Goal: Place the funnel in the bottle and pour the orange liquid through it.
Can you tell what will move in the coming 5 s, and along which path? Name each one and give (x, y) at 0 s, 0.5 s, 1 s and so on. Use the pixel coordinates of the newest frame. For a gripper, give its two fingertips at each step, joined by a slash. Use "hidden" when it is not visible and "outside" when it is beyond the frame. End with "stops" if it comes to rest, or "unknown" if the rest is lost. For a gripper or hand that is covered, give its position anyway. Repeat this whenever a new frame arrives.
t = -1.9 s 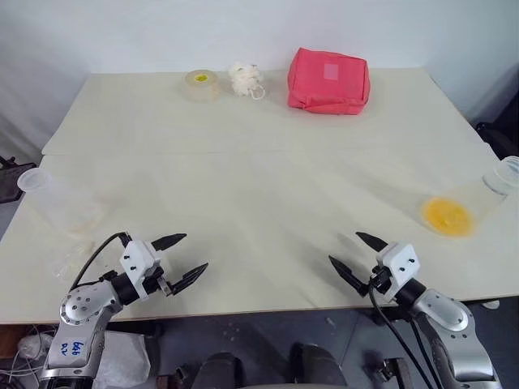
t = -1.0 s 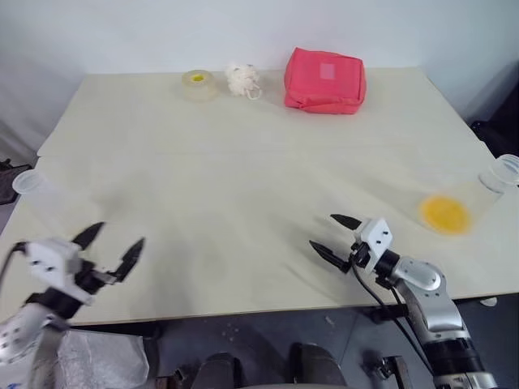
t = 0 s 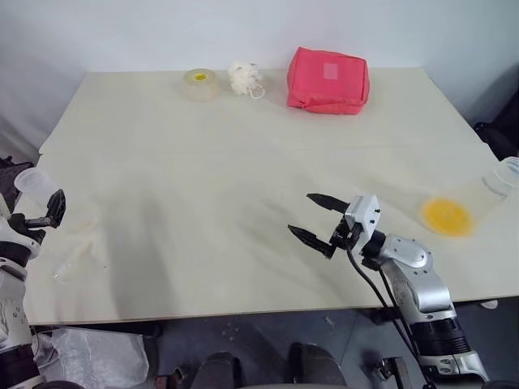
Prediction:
small translucent conical bottle: (61, 203) (117, 184) (173, 166) (259, 189) (283, 202) stops
clear funnel: (72, 259) hidden hidden (78, 252) (78, 252) (78, 252) (78, 252) (78, 252) (82, 241) (90, 224) (97, 206)
left gripper: (0, 193)/(62, 189) (84, 164)/(126, 169) (168, 135)/(191, 148) (267, 161)/(276, 180) (295, 175)/(300, 205) (242, 149)/(258, 176) (130, 175)/(164, 193) (23, 258)/(72, 257) (19, 262)/(54, 258) (50, 235)/(71, 234) (81, 208)/(88, 210)
right gripper: (288, 225)/(307, 194) (301, 232)/(320, 200) (314, 239)/(333, 206) (323, 243)/(345, 213) (325, 243)/(352, 215) (325, 251)/(348, 219) (321, 255)/(333, 218) (318, 261)/(319, 222) (316, 262)/(317, 223) (313, 262)/(316, 223) (311, 262)/(316, 223)

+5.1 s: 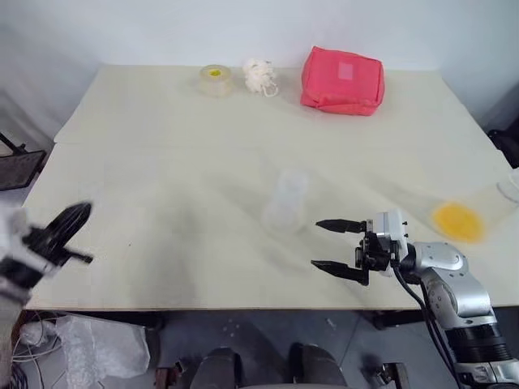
clear funnel: (99, 203) (228, 145) (272, 151) (288, 159) (290, 172) stops
left gripper: (87, 203)/(91, 205) (213, 148)/(214, 151) (258, 149)/(258, 153) (278, 148)/(275, 159) (285, 132)/(273, 170) (252, 122)/(252, 167) (234, 162)/(242, 195) (241, 178)/(247, 211) (241, 182)/(249, 215) stops
right gripper: (311, 262)/(315, 223) (317, 245)/(329, 208) (322, 246)/(341, 212) (324, 248)/(345, 215) (328, 247)/(352, 215) (364, 246)/(398, 225) (423, 231)/(467, 225) (479, 204)/(517, 203) (484, 178)/(517, 179) (481, 168)/(517, 169) (497, 163)/(510, 164)

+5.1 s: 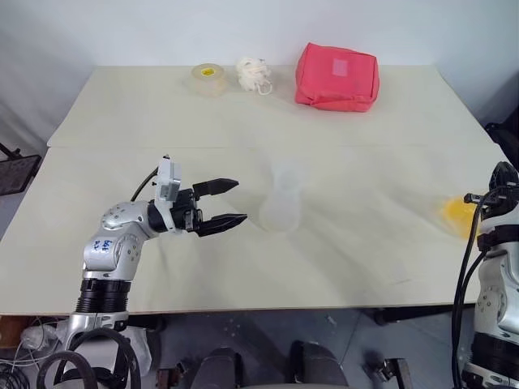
large clear plastic carafe: (487, 200) (483, 202) (483, 202) (483, 202) (482, 201) (480, 200) (479, 194) (420, 163) (360, 131) (351, 114) (341, 110)
left gripper: (239, 183)/(247, 216) (235, 189)/(244, 220) (237, 193)/(245, 224) (240, 196)/(248, 228) (238, 198)/(247, 230) (235, 198)/(244, 230) (233, 198)/(242, 230) (234, 187)/(242, 221) (235, 176)/(242, 211) (239, 176)/(247, 212) (240, 175)/(247, 211)
right gripper: (500, 162)/(508, 163) (468, 185)/(474, 185) (474, 209)/(499, 208) (495, 198)/(517, 197) (499, 184)/(517, 184) (496, 174)/(517, 174) (492, 159)/(517, 160) (403, 152)/(425, 134) (313, 146)/(330, 109) (303, 146)/(311, 112) (297, 152)/(295, 122)

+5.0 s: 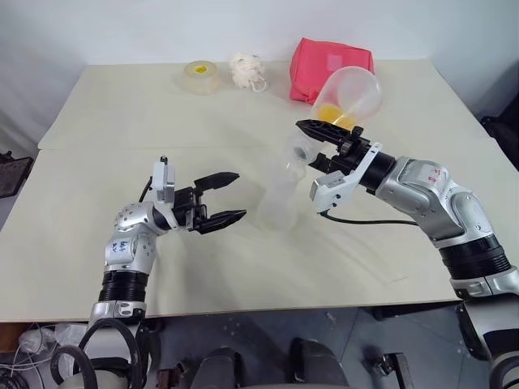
large clear plastic carafe: (341, 110) (338, 104) (336, 99) (334, 93) (332, 89) (331, 89) (332, 85) (341, 89) (405, 132) (425, 166) (430, 168)
left gripper: (240, 175)/(247, 211) (240, 174)/(247, 210) (240, 172)/(247, 208) (240, 172)/(246, 208) (240, 172)/(246, 209) (240, 172)/(246, 209) (240, 173)/(246, 209) (238, 173)/(245, 208) (235, 169)/(243, 201) (228, 174)/(239, 200) (227, 178)/(239, 204)
right gripper: (297, 152)/(295, 122) (296, 150)/(293, 122) (295, 148)/(290, 124) (294, 143)/(288, 121) (293, 141)/(287, 120) (292, 141)/(287, 122) (292, 137)/(289, 115) (296, 131)/(305, 93) (387, 116)/(427, 110) (416, 132)/(457, 132) (421, 123)/(471, 124)

